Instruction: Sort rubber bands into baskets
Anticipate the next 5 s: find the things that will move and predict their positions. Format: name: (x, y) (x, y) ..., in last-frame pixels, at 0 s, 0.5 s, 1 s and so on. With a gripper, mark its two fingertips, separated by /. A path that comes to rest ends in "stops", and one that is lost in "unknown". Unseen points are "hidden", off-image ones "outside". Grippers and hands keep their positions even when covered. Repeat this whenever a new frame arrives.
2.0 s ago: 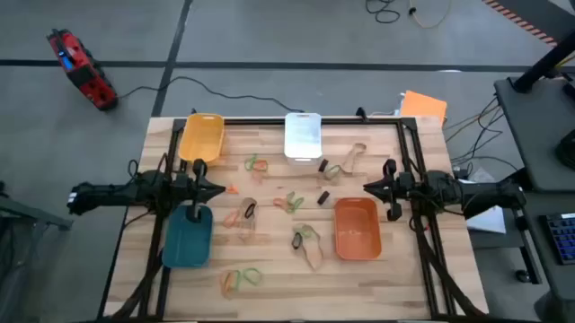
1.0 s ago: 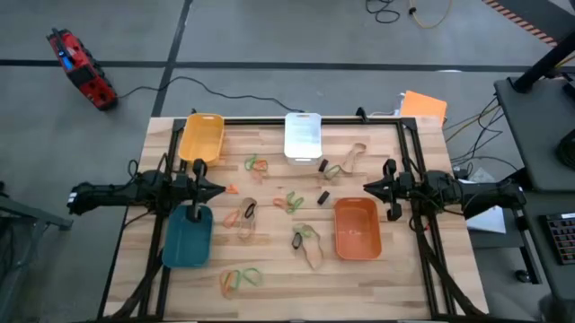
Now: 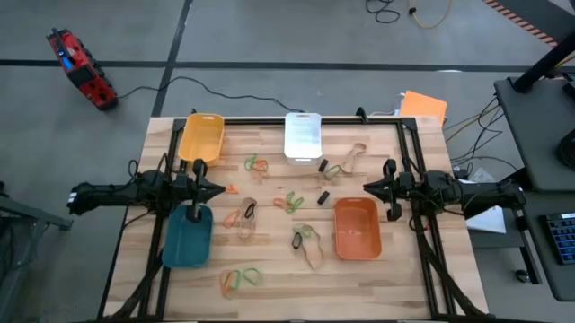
robot's left gripper: (226, 190)/(226, 190) (226, 190)/(226, 190) (226, 190)/(226, 190) (226, 190)/(226, 190) (216, 183)/(216, 183) (223, 182)/(223, 182) (221, 177)/(221, 177) (240, 184)/(240, 184) (245, 190)/(245, 190) (246, 195)/(246, 195) (246, 185)/(246, 185)
robot's right gripper: (361, 192)/(361, 190) (361, 192)/(361, 190) (361, 192)/(361, 190) (361, 192)/(361, 190) (363, 177)/(363, 176) (360, 188)/(359, 186) (359, 179)/(359, 178) (346, 174)/(347, 173) (327, 177)/(327, 175) (309, 181)/(309, 179) (291, 188)/(291, 186)

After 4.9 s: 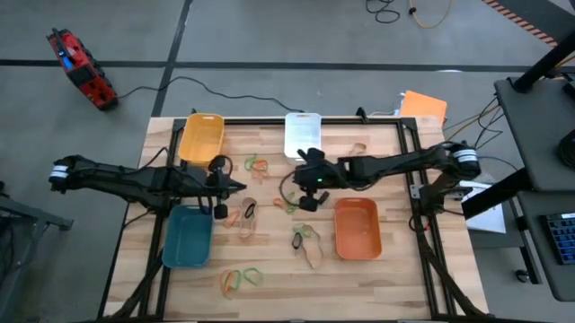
orange rubber band: (280, 204) (280, 204) (280, 204) (281, 204) (281, 204) (281, 204) hidden hidden hidden (354, 231) (354, 231)
robot's left gripper: (246, 186)/(246, 186) (249, 198)/(249, 198) (247, 182)/(247, 182) (242, 180)/(242, 180) (243, 181)/(243, 181) (244, 180)/(244, 180) (245, 180)/(245, 180) stops
robot's right gripper: (292, 182)/(292, 181) (286, 198)/(286, 196) (284, 199)/(284, 196) (281, 207)/(282, 197) (281, 204)/(282, 200) (281, 201)/(281, 201) (292, 200)/(292, 200) (341, 214)/(341, 214) (357, 220)/(358, 219) (344, 215)/(348, 206) (300, 213)/(299, 203)

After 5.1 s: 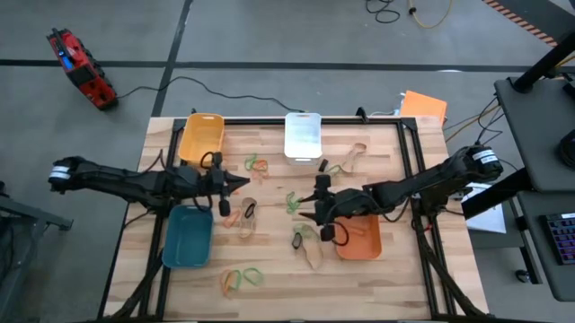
large tan rubber band: (247, 218) (247, 218) (247, 218) (247, 218) (247, 218) (247, 218) (247, 214) (241, 196) (227, 165) (209, 143) (201, 137)
robot's left gripper: (250, 180)/(250, 180) (250, 199)/(250, 199) (245, 203)/(245, 203) (247, 200)/(247, 201) (245, 193)/(246, 199) (246, 198)/(246, 200) (248, 195)/(248, 195) (250, 184)/(250, 184) (223, 137)/(223, 137) (194, 112)/(194, 112) (197, 122)/(197, 122)

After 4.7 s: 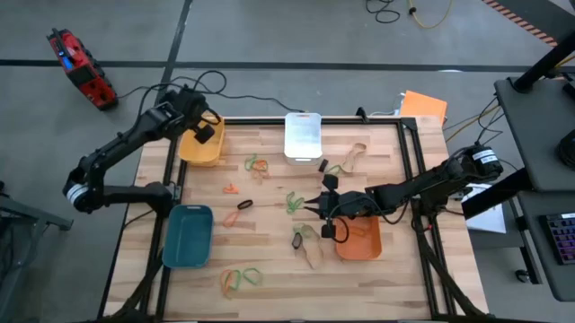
robot's left gripper: (195, 114)/(195, 114) (202, 131)/(202, 131) (194, 127)/(196, 129) (194, 123)/(202, 131) (233, 153)/(236, 162) (234, 183)/(236, 192) (231, 188)/(233, 197) (234, 190)/(236, 199) (233, 185)/(234, 194) (233, 187)/(234, 193) (235, 188)/(235, 188)
robot's right gripper: (304, 207)/(304, 204) (305, 207)/(305, 204) (305, 207)/(305, 204) (305, 207)/(305, 204) (303, 206)/(303, 203) (298, 190)/(299, 187) (303, 192)/(304, 189) (317, 191)/(318, 188) stops

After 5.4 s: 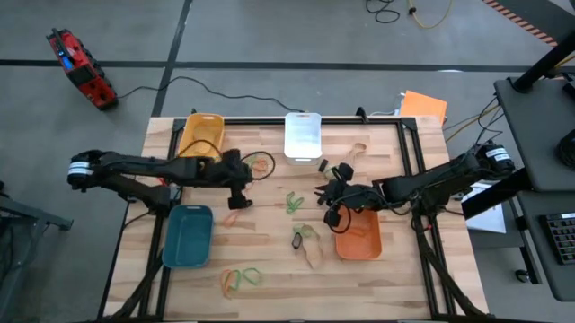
small twisted orange rubber band: (247, 187) (271, 186) (292, 196) stops
robot's left gripper: (253, 180)/(253, 180) (273, 182)/(273, 182) (284, 185)/(284, 185) (281, 191)/(281, 191) (281, 190)/(281, 190) (274, 189)/(274, 189) (267, 185)/(267, 185) stops
robot's right gripper: (313, 192)/(314, 190) (293, 198)/(294, 193) (290, 199)/(295, 186) (297, 200)/(303, 188) (296, 197)/(301, 186) (291, 197)/(295, 186) (291, 198)/(295, 187) (291, 197)/(294, 186) (290, 198)/(293, 187) stops

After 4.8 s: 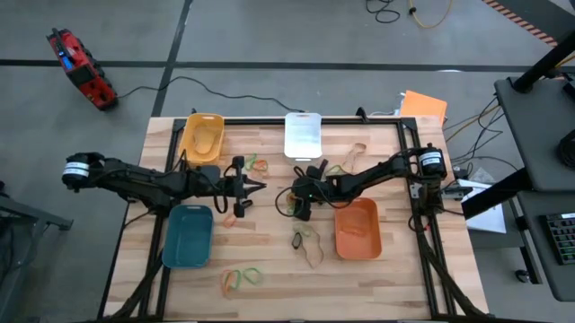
robot's right gripper: (290, 199)/(293, 189) (291, 197)/(293, 191) (292, 191)/(292, 191) (292, 190)/(292, 188) (290, 195)/(293, 188) (291, 196)/(293, 192) (293, 191)/(293, 191) (296, 187)/(296, 187) (299, 194)/(300, 192) (298, 190)/(303, 182) (299, 199)/(304, 190)

